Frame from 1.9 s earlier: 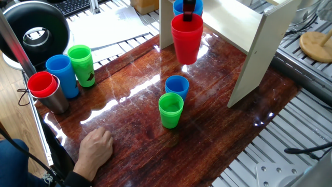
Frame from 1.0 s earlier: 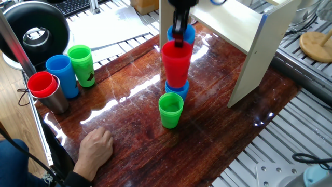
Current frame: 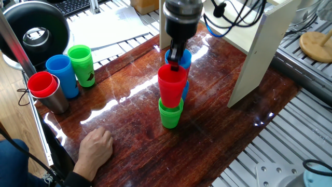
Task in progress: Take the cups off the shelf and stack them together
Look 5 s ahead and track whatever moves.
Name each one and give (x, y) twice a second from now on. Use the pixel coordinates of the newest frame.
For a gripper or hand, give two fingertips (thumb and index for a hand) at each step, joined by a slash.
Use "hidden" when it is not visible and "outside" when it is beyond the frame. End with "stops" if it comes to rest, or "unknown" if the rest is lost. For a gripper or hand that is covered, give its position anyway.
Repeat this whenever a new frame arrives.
red plastic cup: (172, 85) (170, 90) (168, 96) (169, 96) (171, 96) (172, 95) (170, 98) stops
nested blue and red cups: (177, 68) (177, 73) (175, 79) (176, 79) (178, 78) (177, 77) (177, 80) stops
gripper: (174, 71)/(174, 70) (173, 77)/(173, 76) (171, 82)/(171, 82) (172, 81)/(172, 81) (175, 83)/(175, 82) (173, 85)/(176, 77) (173, 82)/(176, 73) (180, 69)/(182, 60) (190, 28)/(193, 20) (195, 6)/outside (199, 0)/(200, 0)

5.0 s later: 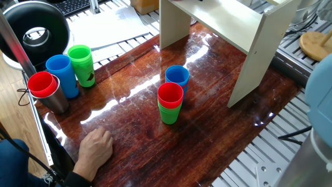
gripper: (199, 1)/(200, 0) outside outside outside outside outside outside outside outside outside outside

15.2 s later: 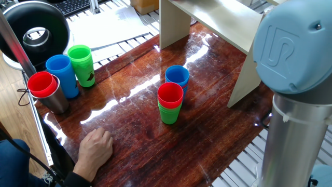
nested green and red cups: hidden hidden hidden hidden hidden hidden (173, 1) (176, 1) (181, 1) stops
human hand: (87, 137)/(99, 130) (87, 137)/(99, 130) (87, 137)/(99, 130) (89, 137)/(98, 130) (97, 135)/(95, 131) (101, 135)/(95, 131) (105, 135)/(98, 131) (106, 135)/(99, 131) (105, 135)/(99, 131) (96, 130)/(96, 131) (89, 126)/(93, 131)

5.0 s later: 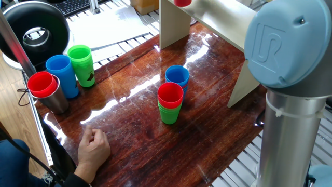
nested green and red cups: (182, 2) (177, 3) (166, 6) (152, 12) (155, 27) (166, 49) (170, 57) (170, 65) (166, 70) (164, 73) (163, 75)
nested red, green and blue cups: hidden (196, 1) (188, 4) (176, 10) (176, 22) (181, 39) (183, 46) (182, 52) (178, 58) (176, 61) (175, 62)
human hand: (89, 126)/(93, 131) (93, 126)/(95, 131) (103, 127)/(109, 127) (117, 125)/(137, 116) (120, 140)/(141, 134) (121, 150)/(138, 152) (98, 144)/(105, 148) (102, 146)/(107, 150) stops
gripper: outside outside outside outside (160, 13)/(161, 13) (170, 32)/(170, 32) (175, 42)/(175, 42) (173, 50)/(174, 49) (170, 55)/(170, 54) (167, 57)/(168, 57) (167, 60)/(168, 59)

